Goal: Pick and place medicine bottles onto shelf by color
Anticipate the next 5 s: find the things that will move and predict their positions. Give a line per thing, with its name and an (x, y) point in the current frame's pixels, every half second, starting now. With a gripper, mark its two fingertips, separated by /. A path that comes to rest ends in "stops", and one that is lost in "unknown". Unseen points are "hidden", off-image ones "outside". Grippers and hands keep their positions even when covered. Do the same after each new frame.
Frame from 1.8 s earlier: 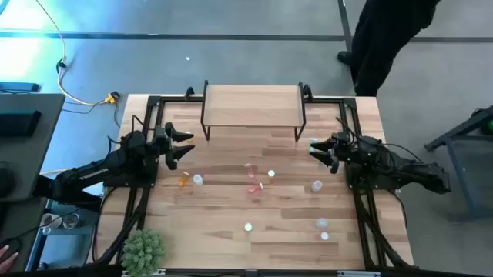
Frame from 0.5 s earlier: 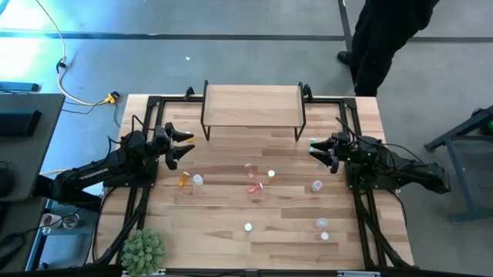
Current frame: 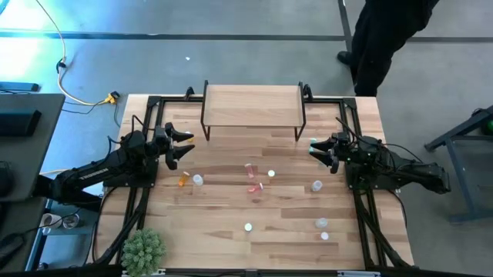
robot's right gripper: (309, 152)/(310, 145) (309, 152)/(310, 145) (309, 152)/(310, 145) (309, 152)/(310, 145) (309, 152)/(310, 145) (312, 140)/(312, 139) (322, 131)/(320, 127) (309, 132)/(311, 125) (292, 147)/(292, 137) (283, 164)/(283, 152) (279, 174)/(277, 164)

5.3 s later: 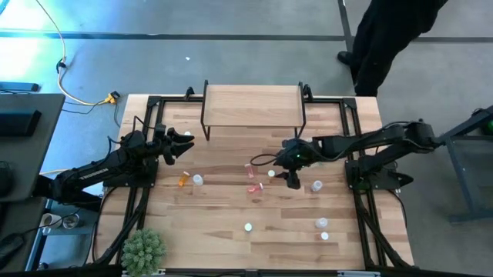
orange bottle with white cap: (271, 176) (271, 176) (271, 176) (270, 176) (270, 175) (264, 163) (253, 143) (265, 111) hidden hidden hidden
robot's right gripper: (274, 177)/(273, 166) (272, 179)/(271, 169) (270, 179)/(269, 169) (270, 177)/(269, 171) (269, 177)/(270, 172) (259, 169)/(260, 165) (249, 142)/(252, 138) (263, 111)/(267, 107) (284, 90)/(288, 87) (292, 78)/(296, 75) (285, 90)/(288, 86)

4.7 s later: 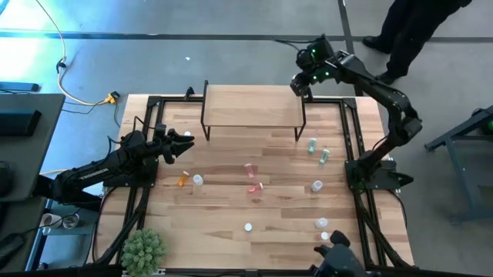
robot's left gripper: (195, 138)/(195, 144) (195, 139)/(195, 144) (195, 139)/(195, 144) (195, 139)/(195, 144) (194, 138)/(194, 143) (189, 139)/(188, 149) (194, 146)/(192, 157) (201, 162)/(199, 173) (200, 171)/(200, 182) stops
robot's right gripper: (292, 82)/(295, 79) (284, 92)/(287, 88) (285, 93)/(288, 89) (284, 92)/(288, 86) (283, 80)/(289, 75) (274, 74)/(281, 68) (269, 80)/(276, 75) stops

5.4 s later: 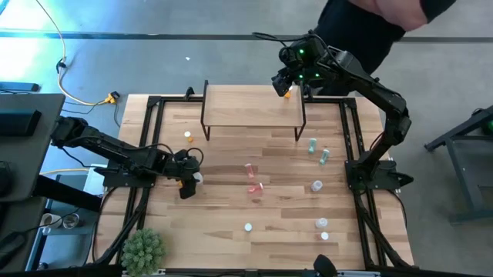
white medicine bottle: (198, 178) (203, 178) (203, 142) (203, 105) hidden hidden hidden hidden hidden hidden (216, 93)
robot's left gripper: (198, 174)/(199, 181) (203, 174)/(204, 180) (208, 145)/(211, 151) (203, 99)/(207, 104) (207, 82)/(211, 87) (216, 88)/(220, 92) (214, 89)/(219, 93) (213, 89)/(219, 93) (212, 88)/(220, 93) (207, 78)/(215, 85) (206, 94)/(211, 103)
robot's right gripper: (272, 79)/(278, 73) (272, 79)/(278, 73) (272, 79)/(278, 73) (274, 80)/(280, 75) (274, 80)/(281, 75) (274, 80)/(281, 75) (274, 80)/(281, 75) (274, 80)/(281, 75) (274, 80)/(281, 75) (270, 87)/(275, 82) (260, 109)/(265, 102)

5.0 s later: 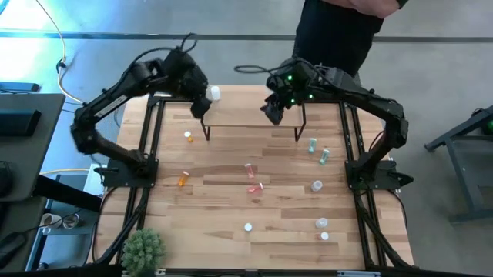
robot's left gripper: (206, 94)/(211, 103) (202, 127)/(206, 137) (208, 149)/(208, 160) (206, 153)/(207, 163) (194, 150)/(199, 160) (194, 147)/(199, 157) stops
robot's right gripper: (260, 109)/(265, 102) (256, 142)/(258, 134) (254, 165)/(256, 155) (255, 191)/(251, 179) (251, 208)/(244, 197) (250, 219)/(242, 210) (252, 232)/(243, 223) (251, 230)/(243, 221) (253, 232)/(245, 223) (251, 231)/(246, 226) (249, 230)/(246, 225)

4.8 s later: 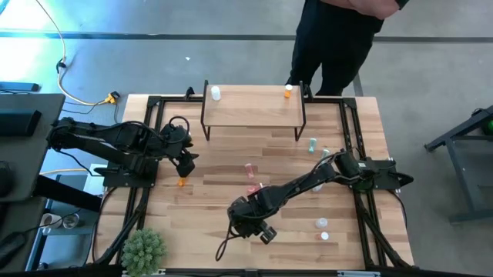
robot's left gripper: (193, 146)/(198, 155) (191, 141)/(195, 151) (188, 129)/(193, 139) (181, 116)/(187, 126) (179, 114)/(186, 123) (183, 113)/(191, 120) (190, 107)/(198, 113) stops
robot's right gripper: (250, 231)/(246, 226) (240, 224)/(238, 219) (222, 191)/(222, 185) (219, 149)/(220, 143) (235, 108)/(236, 103) (263, 86)/(264, 81) (267, 90)/(269, 86) stops

